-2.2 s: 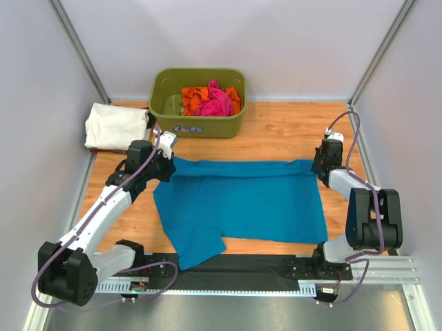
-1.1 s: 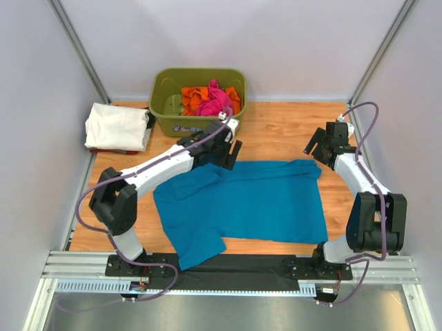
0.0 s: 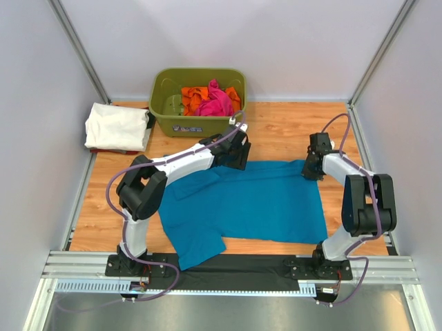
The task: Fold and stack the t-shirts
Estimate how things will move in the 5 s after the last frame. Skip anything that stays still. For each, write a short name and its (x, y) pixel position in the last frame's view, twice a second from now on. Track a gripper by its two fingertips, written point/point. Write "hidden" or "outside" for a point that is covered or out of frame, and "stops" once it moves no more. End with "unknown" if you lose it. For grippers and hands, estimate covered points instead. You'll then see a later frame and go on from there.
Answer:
robot's left gripper: (231, 163)/(244, 166) (253, 160)/(264, 167) (268, 170)/(278, 179) (267, 170)/(277, 179) (278, 163)/(288, 172) (281, 168)/(290, 176) (284, 175)/(292, 183) (271, 168)/(284, 176) (253, 159)/(268, 160) (241, 156)/(256, 157) (237, 158)/(252, 158)
robot's right gripper: (307, 178)/(307, 178) (306, 173)/(309, 175) (302, 155)/(306, 156) (301, 162)/(301, 163) (301, 162)/(301, 162) (299, 161)/(299, 161) (299, 161)/(299, 161) (300, 161)/(300, 161) (301, 161)/(301, 161) (306, 163)/(306, 163) (307, 164)/(307, 164)

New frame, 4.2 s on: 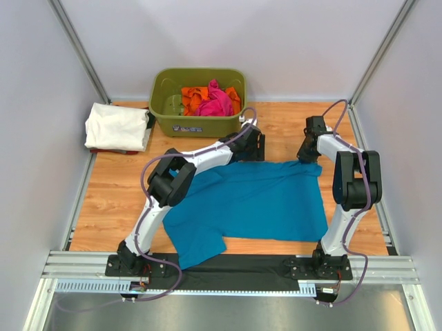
robot's left gripper: (248, 157)/(263, 157) (237, 156)/(252, 156) (236, 164)/(251, 165) (233, 166)/(248, 166) (236, 163)/(250, 164) (272, 158)/(284, 164) (282, 163)/(293, 169) (284, 169)/(294, 176) (285, 168)/(295, 175) (287, 165)/(298, 172) (286, 171)/(296, 176)
robot's right gripper: (303, 162)/(303, 162) (306, 164)/(306, 164) (307, 164)/(307, 164) (305, 164)/(310, 166) (305, 151)/(318, 158) (310, 161)/(310, 161) (309, 166)/(309, 166) stops

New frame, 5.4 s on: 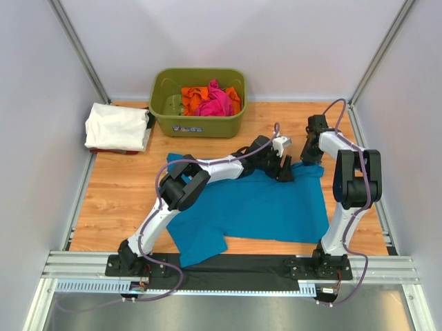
robot's left gripper: (284, 174)/(294, 180) (287, 171)/(296, 177) (289, 164)/(299, 171) (288, 170)/(296, 175) (286, 171)/(294, 176) (283, 173)/(290, 177) (284, 176)/(284, 176) (285, 179)/(285, 179) (281, 198)/(283, 201) (295, 174)/(303, 182) (296, 175)/(304, 182)

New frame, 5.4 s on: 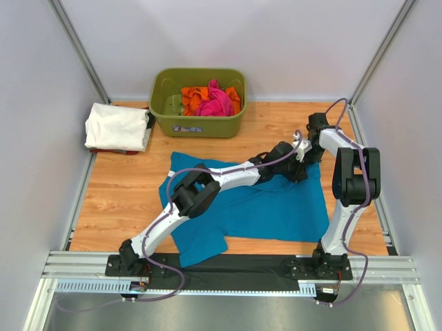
robot's left gripper: (303, 175)/(307, 178) (306, 182)/(306, 182) (301, 184)/(306, 188) (301, 179)/(307, 184) (305, 174)/(311, 179) (304, 181)/(304, 181) (305, 185)/(305, 185) (273, 174)/(282, 182) (180, 167)/(193, 162) (178, 165)/(182, 163) (177, 166)/(180, 164)

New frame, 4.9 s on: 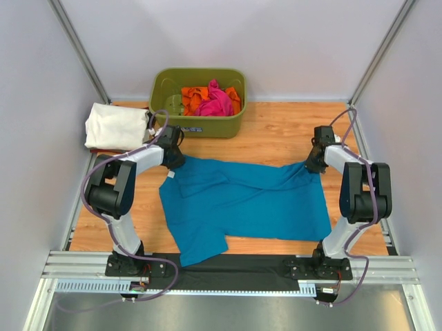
teal t-shirt: (240, 203) (240, 205) (240, 205) (240, 205) (242, 201) (245, 193) stops
robot's left gripper: (178, 166)/(181, 164) (171, 171)/(174, 169) (171, 162)/(175, 160) (178, 158)/(178, 158) (182, 160)/(182, 160) (183, 158)/(183, 158) (178, 145)/(184, 143) (180, 164)/(185, 162) stops
robot's right gripper: (311, 171)/(311, 171) (319, 176)/(319, 176) (318, 154)/(322, 156) (316, 170)/(316, 170) (319, 164)/(319, 164) (318, 155)/(319, 155) (318, 150)/(324, 153) (320, 168)/(327, 173) (317, 163)/(324, 172) (319, 165)/(323, 175) (327, 167)/(327, 167)

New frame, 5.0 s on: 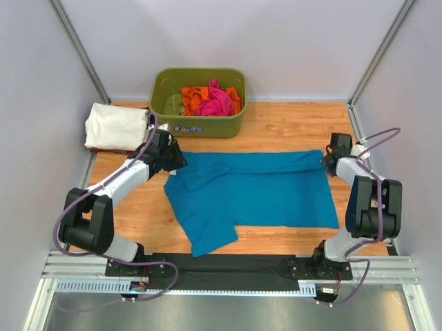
robot's left gripper: (182, 165)/(187, 163) (182, 167)/(187, 165) (181, 167)/(186, 165) (182, 167)/(188, 166) (182, 172)/(190, 170) (170, 193)/(183, 186) (176, 233)/(190, 226) (185, 237)/(198, 231) (178, 227)/(189, 221) (185, 237)/(197, 231) (189, 248)/(202, 243)
robot's right gripper: (328, 166)/(328, 166) (326, 167)/(337, 178) (319, 155)/(325, 162) (299, 152)/(300, 153) (261, 156)/(262, 156) (266, 160)/(282, 168) (319, 196)/(334, 217) (316, 205)/(330, 226) (318, 206)/(331, 226) (323, 207)/(334, 229) (325, 207)/(337, 229)

